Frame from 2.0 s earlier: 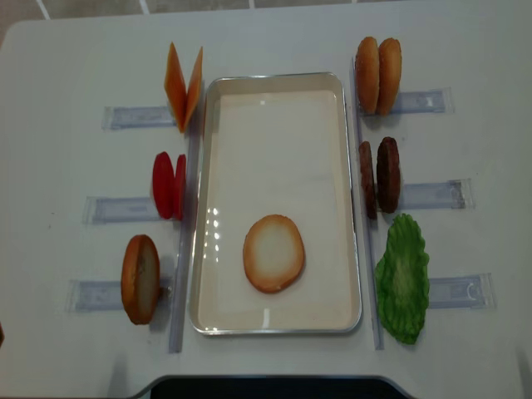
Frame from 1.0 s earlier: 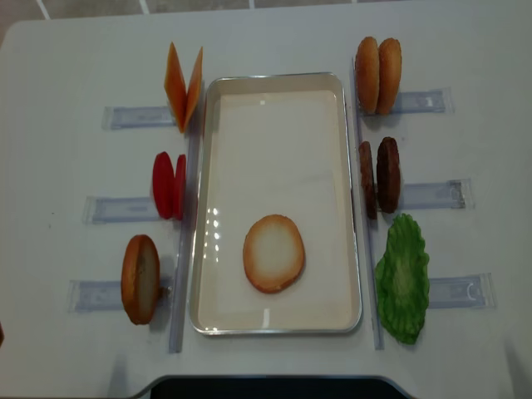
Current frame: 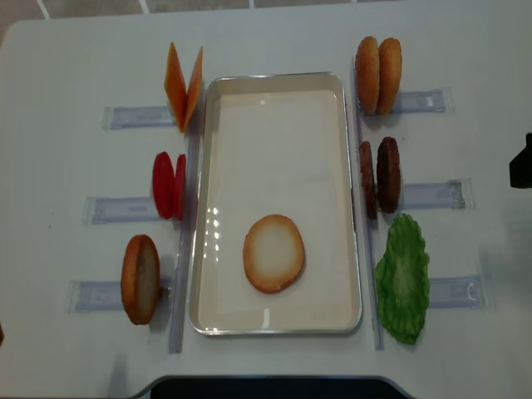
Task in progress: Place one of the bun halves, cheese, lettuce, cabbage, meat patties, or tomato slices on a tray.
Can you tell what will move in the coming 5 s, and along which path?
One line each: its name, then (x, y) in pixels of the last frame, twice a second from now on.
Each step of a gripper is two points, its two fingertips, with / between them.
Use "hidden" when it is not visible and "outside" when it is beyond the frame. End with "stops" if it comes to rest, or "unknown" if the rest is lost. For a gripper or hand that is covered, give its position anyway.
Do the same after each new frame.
round green lettuce leaf: (407, 273) (407, 273) (407, 273) (407, 273) (407, 273) (407, 273) (408, 273) (412, 272) (401, 247) (345, 241) (290, 235)
black robot gripper: outside (492, 189)/(529, 189) (453, 226)/(495, 226) (411, 237)/(455, 237) (395, 246)/(439, 244) (391, 267)/(435, 264) (400, 270)/(434, 267) (418, 263)/(427, 263) (404, 234)/(413, 233) (348, 229)/(357, 228) (292, 225)/(301, 224)

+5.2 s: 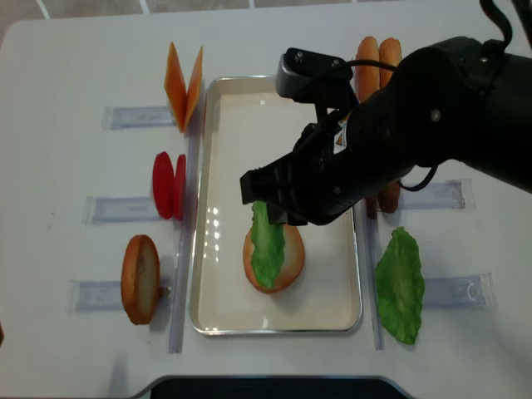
round green lettuce leaf: (268, 233) (261, 239) (259, 240) (256, 235) (250, 232) (246, 231) (248, 238) (251, 246) (257, 250) (262, 251) (266, 253)
black robot gripper: (270, 223)/(278, 222) (263, 232)/(271, 231) (259, 233)/(267, 233) (257, 226)/(265, 226) (253, 221)/(261, 221) (249, 220)/(257, 220) (251, 227)/(260, 227) (255, 236)/(263, 235) (265, 236)/(273, 236) (270, 236)/(281, 235) (271, 237)/(286, 235)

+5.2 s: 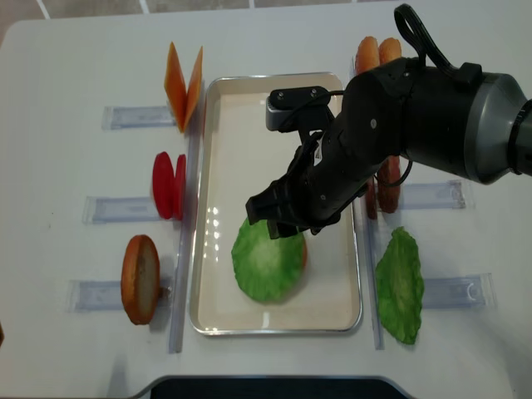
black robot gripper: (272, 238)/(288, 235) (294, 239)/(337, 231) (299, 210)/(343, 199) (351, 125)/(397, 118) (417, 91)/(452, 86) (487, 71)/(508, 67) outside outside outside outside outside

